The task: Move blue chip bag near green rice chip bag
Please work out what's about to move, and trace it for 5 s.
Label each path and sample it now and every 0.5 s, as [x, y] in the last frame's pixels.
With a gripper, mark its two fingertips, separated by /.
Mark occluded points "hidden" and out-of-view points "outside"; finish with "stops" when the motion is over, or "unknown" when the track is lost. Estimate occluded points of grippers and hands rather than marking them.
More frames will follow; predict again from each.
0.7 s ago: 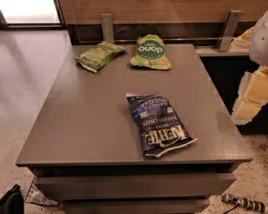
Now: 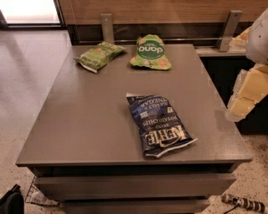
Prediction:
blue chip bag: [159, 125] [159, 125] [159, 125] [159, 124] [158, 121] [157, 118] [157, 117] [157, 117] [157, 116] [164, 91] [172, 59]
robot gripper: [232, 120]/[229, 112] [197, 119]/[199, 111] [161, 119]/[169, 110] [138, 120]/[149, 110] [138, 122]/[147, 113] [138, 125]/[146, 117] [139, 125]/[146, 118] [139, 125]/[146, 117] [139, 125]/[147, 117] [148, 97]/[155, 90] [157, 64]/[164, 58]

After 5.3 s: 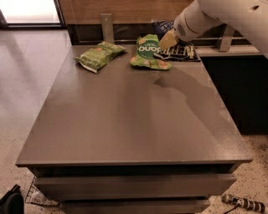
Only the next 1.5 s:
blue chip bag: [175, 42] [180, 37] stops
robot gripper: [161, 47]/[168, 41] [167, 41]/[173, 36] stops

